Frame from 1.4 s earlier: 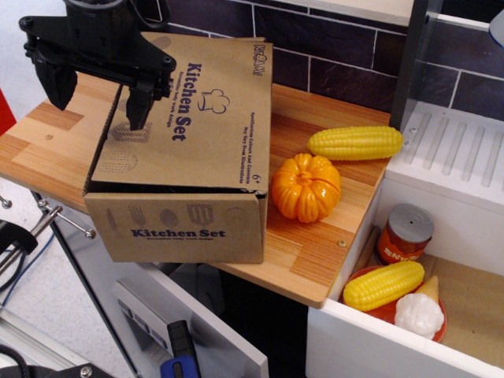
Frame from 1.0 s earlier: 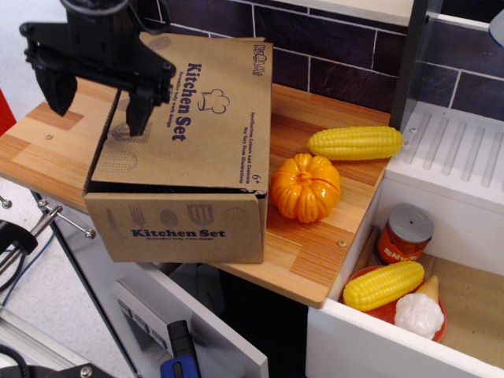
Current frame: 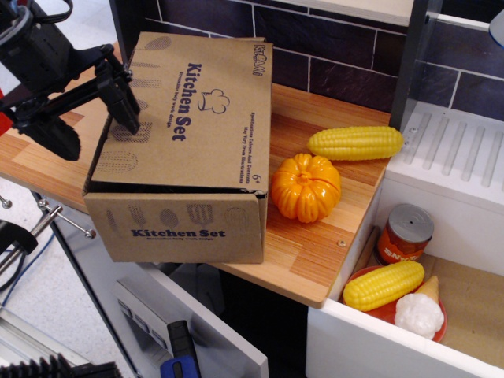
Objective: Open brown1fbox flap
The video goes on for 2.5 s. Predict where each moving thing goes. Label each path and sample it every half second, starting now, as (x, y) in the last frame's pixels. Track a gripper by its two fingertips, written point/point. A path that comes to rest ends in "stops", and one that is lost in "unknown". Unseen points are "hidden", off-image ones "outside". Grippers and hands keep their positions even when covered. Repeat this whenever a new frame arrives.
brown cardboard box: (183, 148) (183, 148) (184, 145) (190, 143) (196, 146) (202, 148)
orange toy pumpkin: (306, 187) (306, 187) (306, 187) (308, 187) (313, 187) (317, 187)
black robot gripper: (74, 159)/(135, 132) (94, 152)/(155, 124) (106, 136)/(170, 107) (147, 105)/(216, 81) (215, 74)/(287, 58) (270, 50)/(343, 39)

